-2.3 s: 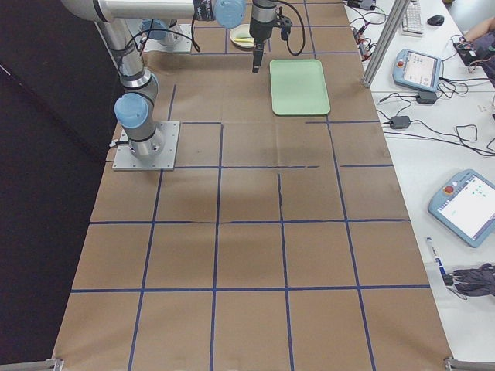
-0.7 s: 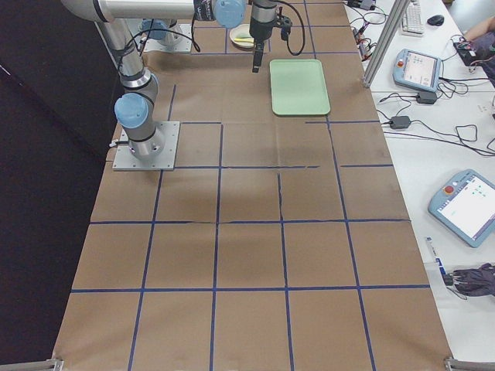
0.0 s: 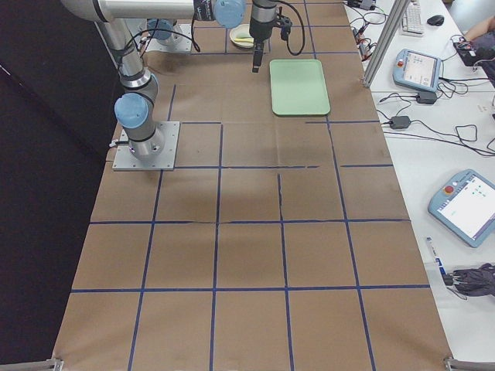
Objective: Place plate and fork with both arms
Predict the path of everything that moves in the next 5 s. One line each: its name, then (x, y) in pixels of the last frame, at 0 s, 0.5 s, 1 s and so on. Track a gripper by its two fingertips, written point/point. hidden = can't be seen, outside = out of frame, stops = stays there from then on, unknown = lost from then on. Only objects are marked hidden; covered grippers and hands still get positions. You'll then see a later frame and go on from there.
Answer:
robot's left gripper: outside/(254, 3) outside/(260, 2) (254, 4)/(254, 10) (253, 11)/(252, 15) (248, 14)/(248, 17) (244, 19)/(247, 21) (244, 22)/(246, 24) (244, 24)/(246, 26) stops

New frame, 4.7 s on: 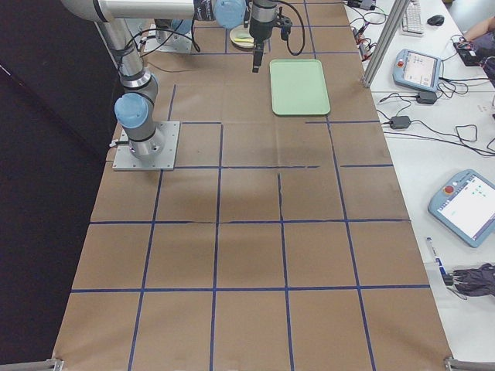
cream round plate: (247, 36) (251, 35) (257, 35) (267, 38) (279, 48) (293, 64) (303, 76) (304, 80) stops
yellow plastic fork: (246, 40) (250, 40) (257, 40) (266, 42) (278, 53) (292, 69) (302, 81) (303, 85) stops
pale green spoon: (248, 36) (253, 35) (259, 35) (268, 38) (281, 48) (295, 64) (305, 76) (306, 80) stops
robot's left gripper: (246, 26)/(247, 27) (247, 26)/(247, 26) (253, 26)/(253, 26) (263, 25)/(263, 26) (277, 35)/(277, 35) (292, 54)/(292, 54) (301, 65)/(301, 65) (301, 67)/(302, 67) (301, 61)/(302, 63) (289, 27)/(291, 33) outside/(266, 0)

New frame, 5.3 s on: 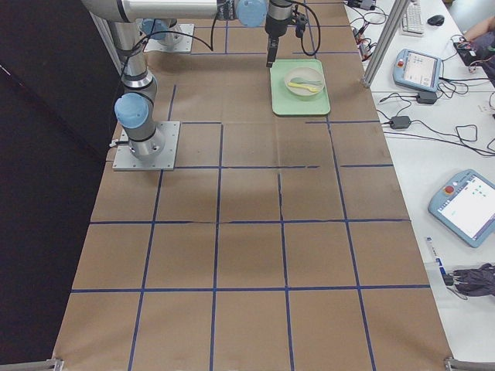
robot's right gripper: (270, 51)/(268, 67) (289, 46)/(287, 60) (296, 57)/(295, 70) (301, 68)/(299, 80) (305, 77)/(303, 87) (304, 79)/(303, 87) (304, 80)/(303, 86) (303, 81)/(302, 86) (302, 83)/(301, 89) stops

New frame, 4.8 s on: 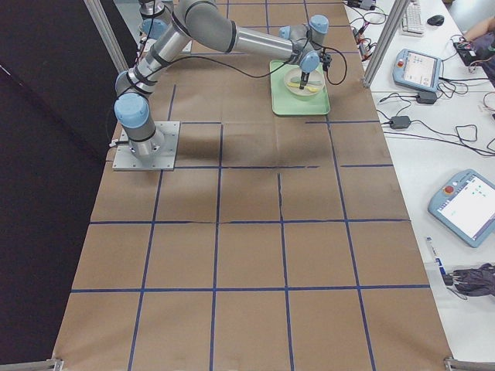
yellow plastic fork: (303, 87) (304, 86) (305, 84) (306, 80) (307, 82) (304, 94) (302, 101) (301, 106) stops
robot's right gripper: (302, 84)/(301, 89) (302, 86)/(301, 88) (304, 83)/(303, 85) (305, 77)/(304, 80) (306, 80)/(305, 82) (304, 91)/(304, 94) (300, 102)/(300, 104) (300, 104)/(300, 106) (301, 98)/(301, 108) (298, 84)/(298, 97) (284, 68)/(284, 83)

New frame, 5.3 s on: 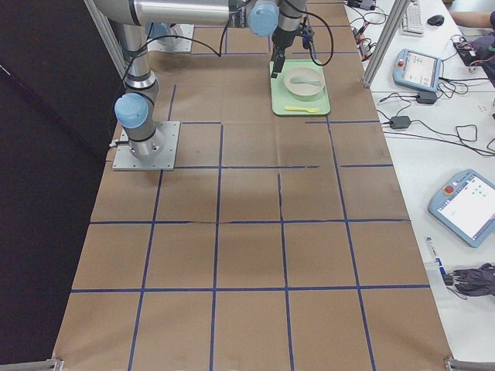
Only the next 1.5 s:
robot's right gripper: (273, 62)/(273, 77) (253, 60)/(251, 76) (249, 57)/(247, 73) (253, 57)/(252, 73)

